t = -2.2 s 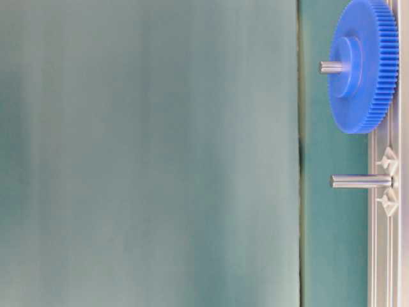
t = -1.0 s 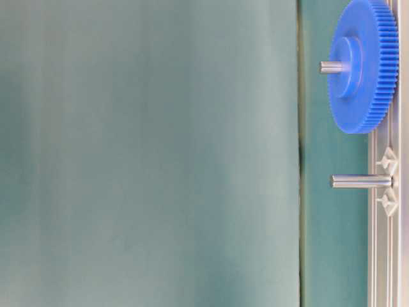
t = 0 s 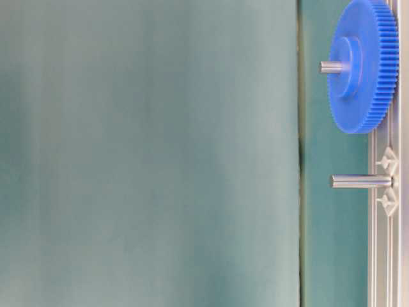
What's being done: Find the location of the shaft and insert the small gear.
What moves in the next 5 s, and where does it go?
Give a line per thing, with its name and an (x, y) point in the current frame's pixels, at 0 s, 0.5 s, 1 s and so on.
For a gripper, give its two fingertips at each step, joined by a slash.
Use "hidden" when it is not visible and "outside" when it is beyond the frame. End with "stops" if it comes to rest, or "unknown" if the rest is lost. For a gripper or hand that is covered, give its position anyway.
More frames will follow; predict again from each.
robot's left gripper: outside outside outside (342, 285)/(344, 287) (379, 258)/(381, 260) (405, 238)/(408, 239) outside outside outside outside outside

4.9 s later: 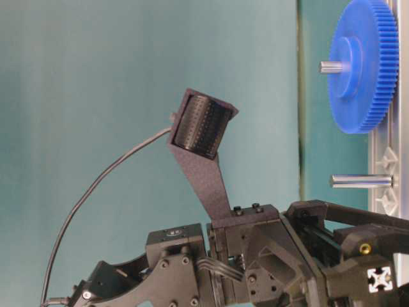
robot's left gripper: outside outside outside outside outside outside outside outside outside outside (397, 227)/outside

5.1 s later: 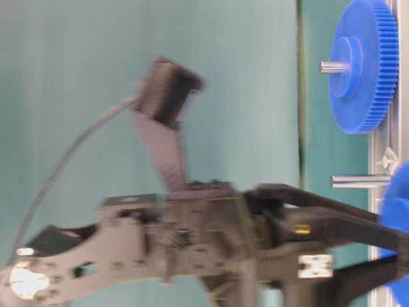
small blue gear: (408, 238) (366, 228) (305, 216) (259, 202) (238, 190) (246, 182) (267, 170) (293, 177) (315, 181) (326, 183) (328, 183)
robot's left gripper: (384, 223)/outside (328, 210)/(360, 236) (263, 201)/(280, 223) (216, 182)/(223, 201) (207, 178)/(213, 193) (213, 176)/(220, 188) (236, 161)/(248, 170) (263, 165)/(279, 174) (280, 167)/(298, 175) (295, 179)/(314, 187) (295, 176)/(314, 182)

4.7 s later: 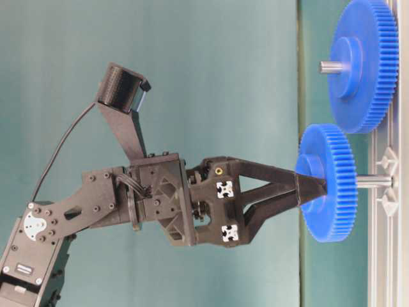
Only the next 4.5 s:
small blue gear: (328, 183) (328, 182) (338, 182) (342, 182) (341, 182) (362, 182) (376, 182) stops
robot's left gripper: (293, 175)/(312, 181) (293, 177)/(313, 183) (302, 176)/(323, 181) (308, 175)/(330, 182) (304, 172)/(325, 178) (296, 167)/(323, 173) (292, 163)/(318, 168) (291, 163)/(317, 167) (276, 182)/(297, 190) unknown

